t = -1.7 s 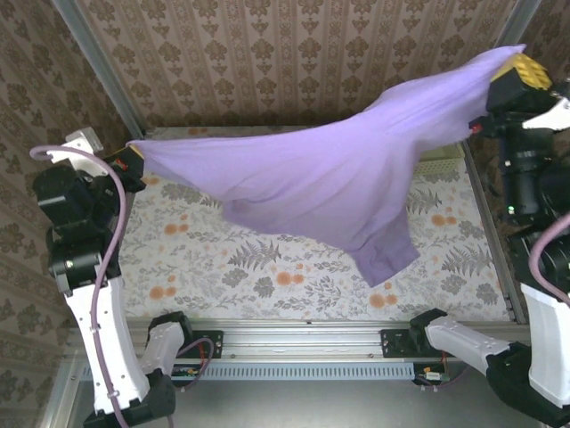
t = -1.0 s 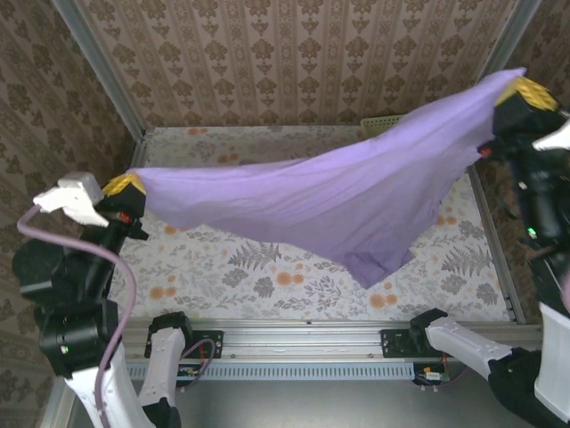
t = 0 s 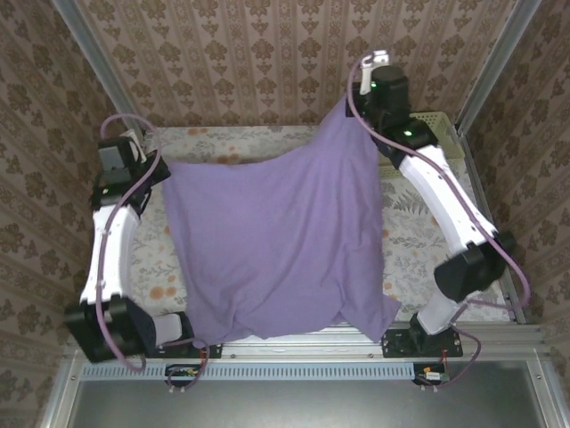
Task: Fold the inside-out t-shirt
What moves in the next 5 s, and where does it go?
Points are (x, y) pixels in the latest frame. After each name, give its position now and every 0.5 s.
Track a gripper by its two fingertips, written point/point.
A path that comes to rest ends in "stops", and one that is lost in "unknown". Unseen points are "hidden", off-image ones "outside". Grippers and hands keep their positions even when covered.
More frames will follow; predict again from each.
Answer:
purple t-shirt: (285, 237) (279, 219) (275, 211) (272, 217) (272, 225) (272, 225) (272, 225) (271, 220) (270, 209) stops
robot's left gripper: (159, 162)/(159, 162) (170, 155)/(170, 155) (165, 151)/(165, 151) (165, 172)/(165, 172) (166, 195)/(166, 195) (163, 229)/(173, 217) (185, 192)/(196, 182) (186, 202)/(195, 191) (181, 189)/(194, 175) (160, 248)/(179, 230) (170, 274)/(183, 261)
robot's right gripper: (360, 82)/(361, 82) (337, 86)/(338, 86) (336, 83)/(337, 82) (349, 128)/(349, 128) (364, 157)/(365, 157) (361, 186)/(374, 190) (324, 161)/(337, 164) (333, 168)/(345, 174) (336, 156)/(349, 162) (348, 204)/(365, 209) (336, 246)/(354, 248)

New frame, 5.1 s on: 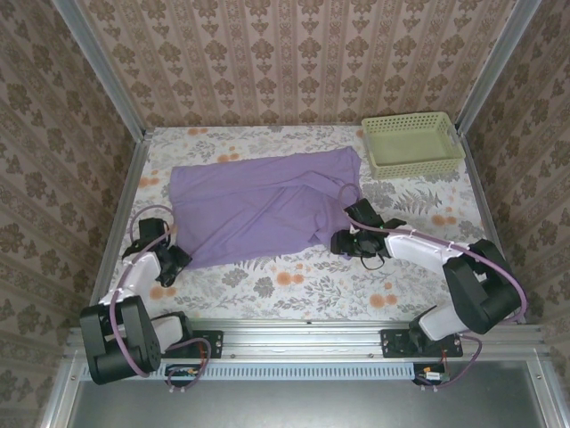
purple t-shirt: (268, 206) (267, 205) (276, 212) (277, 208) (277, 208) (277, 208) (279, 210) (280, 213) (276, 201) stops
robot's left gripper: (173, 273)/(184, 262) (180, 258)/(180, 258) (174, 252)/(174, 252) (178, 237)/(178, 237) (189, 228)/(189, 228) (190, 227)/(190, 227) (182, 232)/(182, 232) (178, 246)/(178, 246) (172, 208)/(172, 208) (177, 195)/(183, 190) (183, 196)/(197, 186)
robot's right gripper: (335, 246)/(351, 248) (348, 245)/(349, 245) (367, 230)/(368, 230) (364, 214)/(365, 214) (364, 224)/(380, 227) (366, 240)/(373, 242) (385, 241)/(385, 241) (384, 238)/(385, 238) (369, 168)/(370, 168) (355, 162)/(364, 164) (342, 183)/(359, 186)

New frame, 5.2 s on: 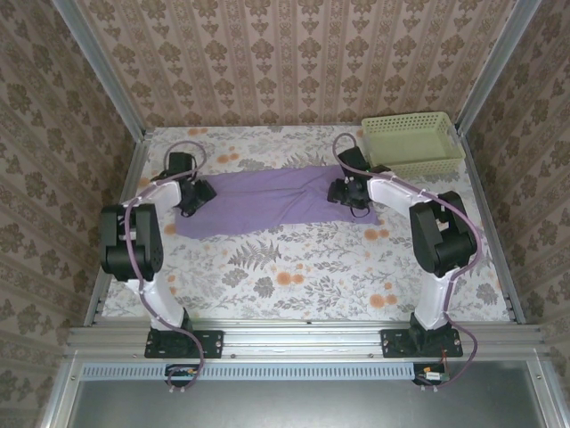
purple t-shirt: (273, 201) (270, 204) (270, 205) (269, 206) (267, 211) (267, 221) (291, 234) (291, 233) (274, 237) (267, 238) (264, 238)
robot's left gripper: (197, 205)/(210, 195) (188, 217)/(199, 204) (187, 219)/(201, 205) (188, 222)/(199, 207) (180, 228)/(190, 213) (180, 235)/(191, 219) (196, 253)/(210, 239) (199, 244)/(214, 234) (210, 252)/(219, 246) stops
robot's right gripper: (335, 197)/(351, 200) (344, 204)/(366, 211) (339, 187)/(368, 191) (339, 194)/(362, 197) (333, 204)/(354, 208) (340, 215)/(341, 215) (374, 216)/(375, 216) (362, 188)/(364, 187) (294, 203)/(296, 202) (264, 217)/(266, 216) (250, 220)/(254, 219)

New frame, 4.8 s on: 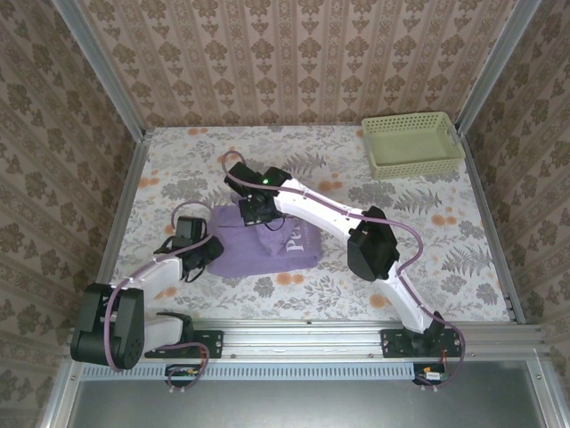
robot's left gripper: (211, 252)/(218, 247) (209, 256)/(218, 250) (225, 236)/(253, 232) (259, 227)/(283, 231) (211, 255)/(223, 253) (231, 222)/(260, 219) (243, 218)/(251, 218) (245, 216)/(245, 216) (223, 209)/(223, 209) (209, 223)/(226, 216) (208, 245)/(228, 239)
robot's right gripper: (256, 218)/(259, 218) (232, 223)/(250, 221) (307, 213)/(328, 213) (311, 228)/(330, 231) (309, 233)/(328, 236) (307, 224)/(327, 227) (305, 226)/(325, 230) (306, 228)/(307, 228) (305, 216)/(305, 216) (305, 224)/(323, 220) (310, 235)/(328, 234)

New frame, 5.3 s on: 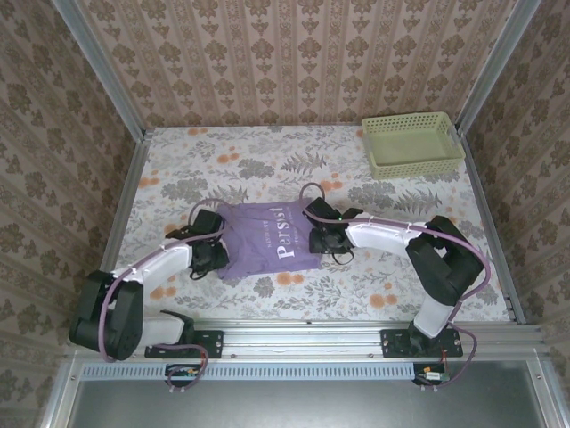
purple t-shirt: (268, 238) (270, 237) (273, 237) (275, 236) (286, 245) (286, 245) (287, 245) (287, 245) (269, 260) (276, 265) (275, 220)
robot's left gripper: (213, 263)/(219, 262) (209, 255)/(215, 253) (224, 264)/(234, 261) (224, 243)/(229, 241) (244, 218)/(255, 215) (217, 233)/(235, 226) (231, 237)/(247, 230) (234, 237)/(247, 232) (249, 227)/(252, 226) (242, 235)/(243, 235) (239, 208)/(240, 208)
robot's right gripper: (316, 245)/(332, 245) (319, 238)/(337, 237) (288, 212)/(304, 210) (311, 233)/(326, 234) (307, 269)/(328, 271) (298, 211)/(326, 211) (289, 209)/(314, 205) (295, 209)/(307, 207) (292, 234)/(294, 234) (306, 231)/(307, 231) (304, 202)/(304, 202)

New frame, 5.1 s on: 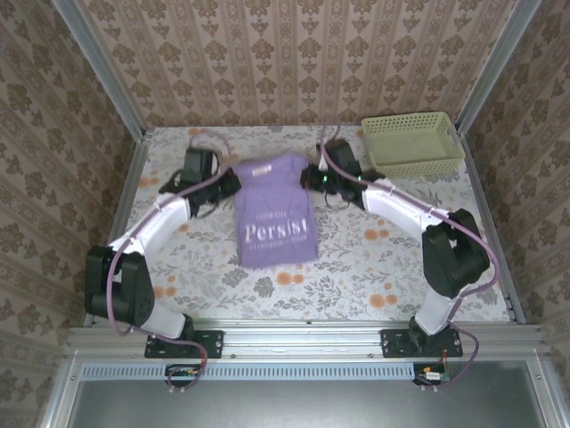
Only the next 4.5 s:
purple t-shirt: (274, 211) (267, 169) (277, 236) (275, 224) (276, 226) (277, 226) (277, 226) (277, 226) (240, 207) (220, 200)
robot's left gripper: (237, 185)/(237, 184) (235, 176)/(235, 176) (248, 246)/(248, 245) (236, 228)/(236, 228) (226, 225)/(238, 221) (235, 228)/(250, 224) (227, 234)/(247, 230) (259, 230)/(288, 231) (224, 208)/(253, 210) (198, 197)/(229, 197)
robot's right gripper: (303, 178)/(304, 178) (302, 166)/(302, 167) (314, 238)/(314, 238) (300, 206)/(300, 206) (301, 210)/(314, 210) (283, 222)/(305, 216) (294, 222)/(319, 218) (353, 223)/(382, 228) (362, 224)/(391, 231) (370, 227)/(402, 234)

